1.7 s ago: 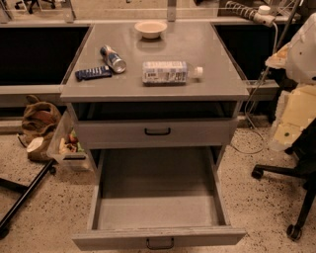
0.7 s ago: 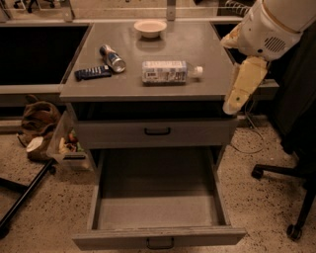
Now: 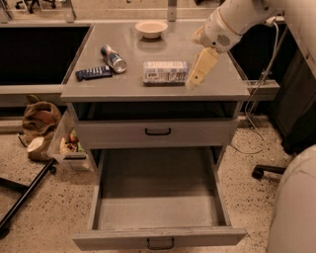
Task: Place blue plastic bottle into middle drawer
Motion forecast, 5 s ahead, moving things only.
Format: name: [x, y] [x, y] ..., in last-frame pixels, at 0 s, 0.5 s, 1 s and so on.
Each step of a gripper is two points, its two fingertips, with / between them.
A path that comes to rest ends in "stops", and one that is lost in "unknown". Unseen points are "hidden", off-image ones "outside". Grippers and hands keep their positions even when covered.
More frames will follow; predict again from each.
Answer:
clear plastic bottle with blue-white label: [172, 73] [172, 73] [172, 73] [172, 73] [172, 73] [172, 71] [180, 62] [200, 42] [216, 1] hidden hidden
robot gripper with yellow fingers: [190, 87]/[192, 38] [187, 84]/[190, 36] [184, 85]/[187, 43] [183, 88]/[186, 50] [182, 85]/[185, 56] [180, 81]/[183, 60] [190, 73]/[193, 51] [210, 56]/[215, 31] [230, 19]/[237, 0] outside outside

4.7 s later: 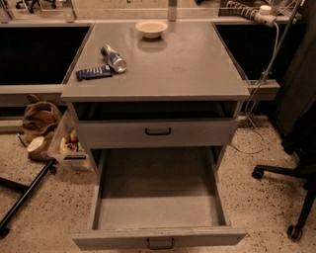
clear plastic bottle with blue-white label: hidden hidden hidden [185, 92] [178, 113] [175, 133] [178, 151] [179, 177] [179, 186] [177, 186] [174, 187]
robot gripper with yellow fingers: outside outside outside [193, 117]/[205, 80] [187, 136]/[198, 102] [184, 154]/[194, 124] [185, 171]/[196, 144] [185, 196]/[195, 173] [184, 204]/[195, 182] [181, 202]/[191, 183] [178, 201]/[187, 184]

